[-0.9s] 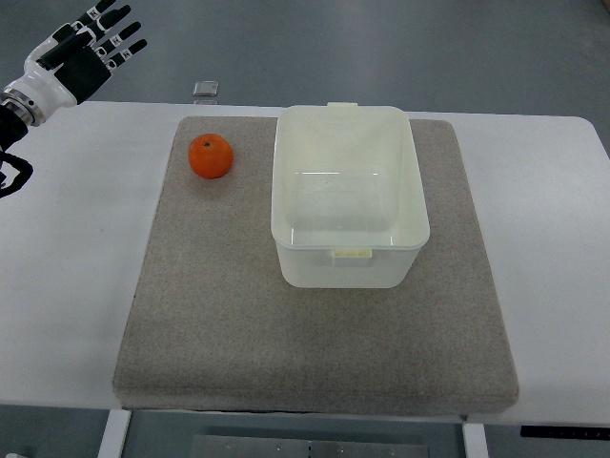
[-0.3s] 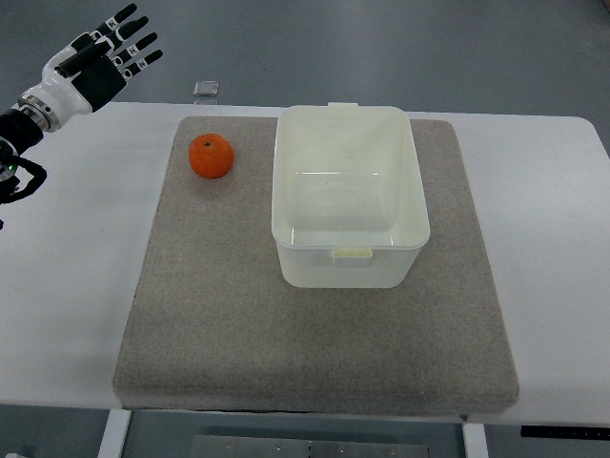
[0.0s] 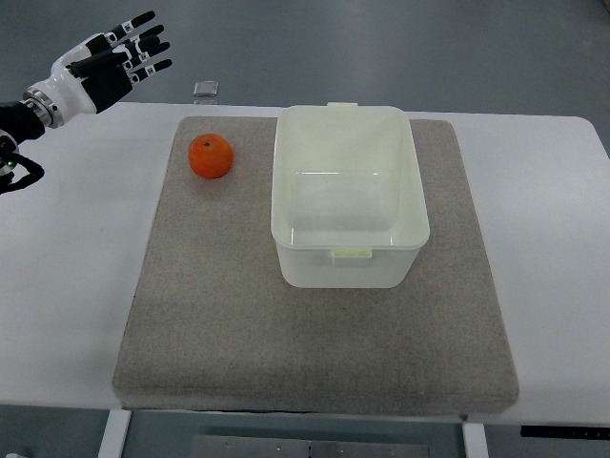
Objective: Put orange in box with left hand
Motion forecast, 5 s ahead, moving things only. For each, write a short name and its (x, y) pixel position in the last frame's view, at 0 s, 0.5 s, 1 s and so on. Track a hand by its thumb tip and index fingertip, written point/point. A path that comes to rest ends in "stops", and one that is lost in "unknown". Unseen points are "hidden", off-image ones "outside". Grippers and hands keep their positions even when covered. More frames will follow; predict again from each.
orange: (211, 156) (211, 156) (211, 156) (211, 156) (209, 155) (207, 152) (213, 144) (251, 113) (290, 85) (336, 158) (343, 186)
left robot hand: (126, 57)/(153, 14) (182, 129)/(182, 78) (194, 150)/(204, 95) (206, 172)/(226, 112) (207, 176)/(229, 123) (207, 176)/(228, 133) (214, 171)/(237, 134) (249, 145)/(282, 104) (283, 122)/(327, 77) (323, 189)/(369, 156) (327, 206)/(391, 161)

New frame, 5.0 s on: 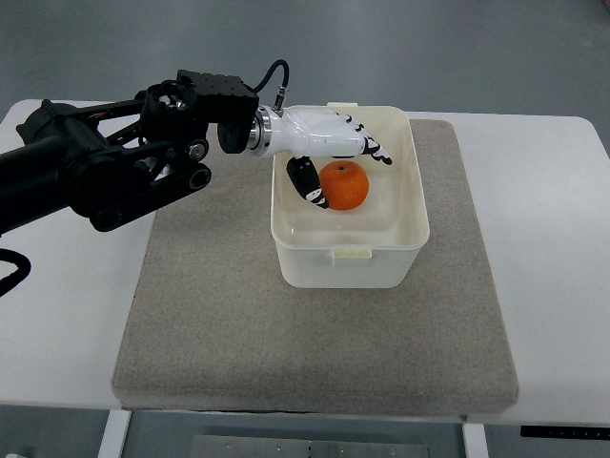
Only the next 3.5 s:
orange: (343, 185) (367, 259) (359, 260) stops
left robot hand: (327, 207)/(391, 162) (343, 163)/(404, 77) (312, 52)/(292, 0) (226, 42)/(205, 5) (176, 67)/(189, 28) (141, 85)/(174, 45) (139, 95)/(172, 55) (140, 100)/(173, 61)

